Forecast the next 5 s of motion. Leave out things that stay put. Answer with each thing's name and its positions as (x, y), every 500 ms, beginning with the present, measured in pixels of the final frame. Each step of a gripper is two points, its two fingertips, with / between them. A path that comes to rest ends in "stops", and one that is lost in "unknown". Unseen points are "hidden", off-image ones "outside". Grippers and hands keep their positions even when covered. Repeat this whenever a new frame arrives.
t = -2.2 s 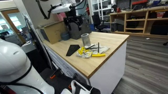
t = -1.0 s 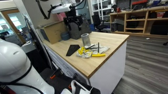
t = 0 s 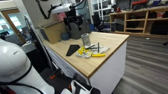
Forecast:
gripper: (80, 30)/(71, 30) (80, 30)/(71, 30) (80, 30)/(71, 30) (81, 28)/(73, 28) (82, 31)/(74, 31) (84, 35)/(76, 36) (84, 36)/(77, 36) (84, 35)/(76, 36) (84, 36)/(76, 36) (84, 39)/(77, 39) (85, 47)/(78, 47)

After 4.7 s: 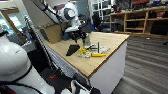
gripper: (84, 42)/(77, 43) (88, 50)/(80, 50) (91, 54)/(84, 51) (91, 52)/(86, 49) (91, 53)/(87, 50) (88, 56)/(87, 52) (88, 56)/(88, 51) (89, 55)/(89, 51) (89, 55)/(89, 50) (89, 55)/(88, 52) (89, 53)/(89, 52)

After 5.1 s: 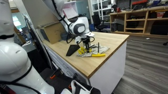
small yellow T-handle hex key: (88, 51) (86, 50) (84, 53) stops
gripper: (89, 52)/(88, 52) (87, 51)/(86, 51) (83, 55)/(81, 54) (83, 57)/(79, 54) (84, 54)/(81, 51) (84, 52)/(82, 48) (85, 53)/(83, 49) (88, 54)/(85, 50) (88, 54)/(86, 51) stops

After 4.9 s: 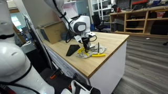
gripper: (87, 53)/(86, 52) (88, 55)/(85, 52) (87, 56)/(85, 53) (87, 55)/(86, 53) (87, 54)/(86, 53) (86, 53)/(85, 53) (87, 54)/(85, 52) (86, 54)/(85, 53) (86, 54)/(86, 53) (88, 48)/(87, 47) (87, 44)/(87, 44)

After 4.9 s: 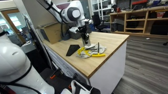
small yellow T-handle hex key: (86, 54) (86, 54) (86, 54) (87, 55) (88, 55) (88, 56) (89, 57) (90, 56) (90, 54) (90, 51) (89, 41)
gripper: (87, 44)/(87, 43) (87, 50)/(85, 49) (89, 55)/(84, 52) (90, 56)/(86, 54) (92, 57)/(88, 54) (92, 58)/(89, 55) (92, 59)/(88, 57) (91, 60)/(90, 59) (90, 58)/(90, 58) (90, 52)/(90, 52) (90, 41)/(90, 41)

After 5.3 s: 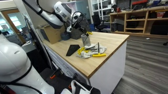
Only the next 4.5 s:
small yellow T-handle hex key: (88, 35) (86, 29) (86, 27) (87, 28) (87, 29) (86, 31) (86, 34) (86, 36) (85, 36) (85, 37)
gripper: (88, 36)/(88, 36) (85, 28)/(85, 28) (86, 27)/(86, 27) (88, 29)/(87, 29) (87, 28)/(87, 28) (86, 31)/(86, 31) (86, 35)/(86, 35) (86, 35)/(86, 35) (85, 35)/(83, 35) (84, 36)/(81, 35)

